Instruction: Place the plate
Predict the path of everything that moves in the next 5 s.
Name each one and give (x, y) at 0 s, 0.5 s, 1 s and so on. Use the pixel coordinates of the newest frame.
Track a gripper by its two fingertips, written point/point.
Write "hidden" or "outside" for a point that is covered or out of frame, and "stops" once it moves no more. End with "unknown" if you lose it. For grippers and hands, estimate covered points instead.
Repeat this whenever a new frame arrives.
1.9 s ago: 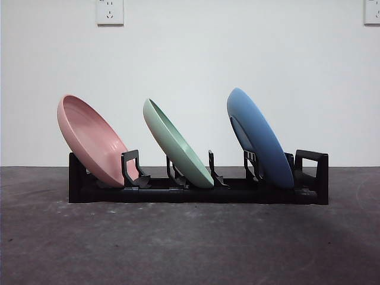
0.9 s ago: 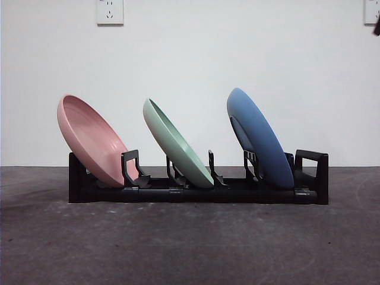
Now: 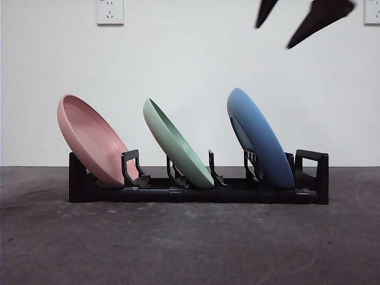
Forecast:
blue plate: (260, 138) (260, 138) (260, 138) (259, 137) (254, 85) (247, 8) (267, 26) (266, 88) (217, 176) (188, 218) (186, 229)
right gripper: (256, 28)/(287, 48) (225, 82)/(249, 90) (230, 92)/(248, 96) (231, 100)/(240, 100) outside outside outside (248, 80)/(254, 73) (201, 195)/(206, 183) (185, 254)/(188, 237) (153, 180)/(169, 162)

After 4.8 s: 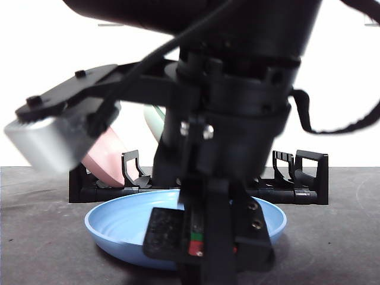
pink plate: (97, 141) (97, 141) (97, 141) (97, 141) (97, 141) (97, 141) (95, 141) (90, 128) (76, 96) (91, 81) (83, 44)
left gripper: outside outside (28, 44)/(75, 23) (51, 49)/(92, 39) (54, 69)/(92, 72) (57, 96)/(87, 100) (65, 103)/(74, 104) (62, 91)/(67, 92) (50, 58)/(55, 59) (59, 46)/(63, 47) (45, 17)/(49, 18)
right gripper: (193, 274)/(195, 252) (108, 69)/(142, 56) (231, 59)/(261, 58) (277, 55)/(306, 60) (280, 59)/(309, 64) (282, 61)/(311, 66) (283, 63)/(313, 68) (284, 64)/(313, 69) (286, 65)/(315, 71) (287, 67)/(317, 72) (290, 70)/(319, 75)

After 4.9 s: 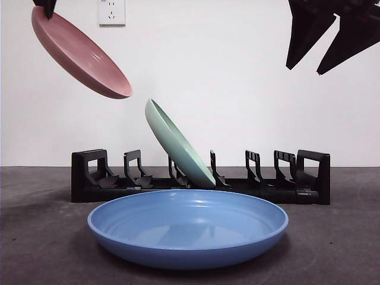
pink plate: (81, 53) (91, 12) (105, 8) (87, 65) (96, 113) (130, 155) (167, 197) (184, 213) (184, 217) stops
left gripper: (45, 17)/(49, 18) outside outside (21, 34)/(27, 32) (7, 87)/(14, 85) (37, 133)/(45, 130) (75, 176)/(83, 173) (90, 202)/(98, 200) (83, 147)/(115, 135) outside outside
right gripper: (289, 69)/(319, 74) (291, 71)/(321, 76) (292, 71)/(322, 77) (292, 72)/(322, 77) (293, 72)/(323, 78) (293, 72)/(323, 78) (293, 72)/(323, 78) (293, 72)/(323, 78) (291, 71)/(322, 77) (268, 61)/(298, 72) (193, 65)/(224, 80)

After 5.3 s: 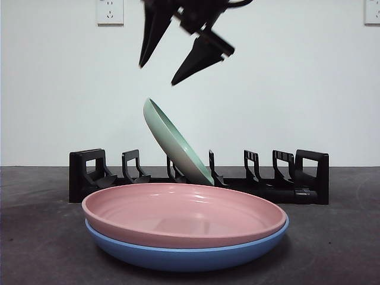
green plate: (178, 144) (177, 144) (175, 137) (164, 102) (154, 73) (182, 71) (199, 123) (197, 181) (190, 211) (188, 210) (186, 209)
right gripper: (141, 67)/(173, 85) (136, 107)/(160, 115) (143, 103)/(150, 101) (134, 62)/(140, 60) (118, 34)/(124, 31) (138, 38)/(145, 33) (156, 106)/(164, 98) (143, 182)/(152, 168) (109, 228)/(140, 196) (152, 148)/(187, 123) (232, 77)/(258, 69)

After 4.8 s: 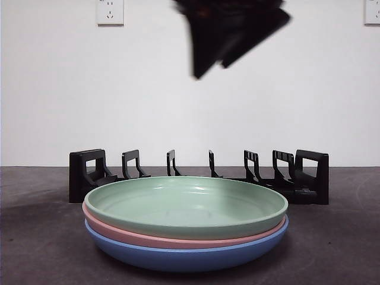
left gripper: outside (9, 41)/(35, 38) (31, 49)/(40, 48) (23, 45)/(28, 45) (7, 34)/(12, 33) outside outside outside outside outside outside
right gripper: (197, 78)/(224, 67) (274, 75)/(298, 71) (306, 74)/(313, 73) (305, 72)/(308, 72) (305, 71)/(308, 71) (304, 71)/(307, 71) (303, 68)/(306, 68) (303, 59)/(306, 59) outside outside outside

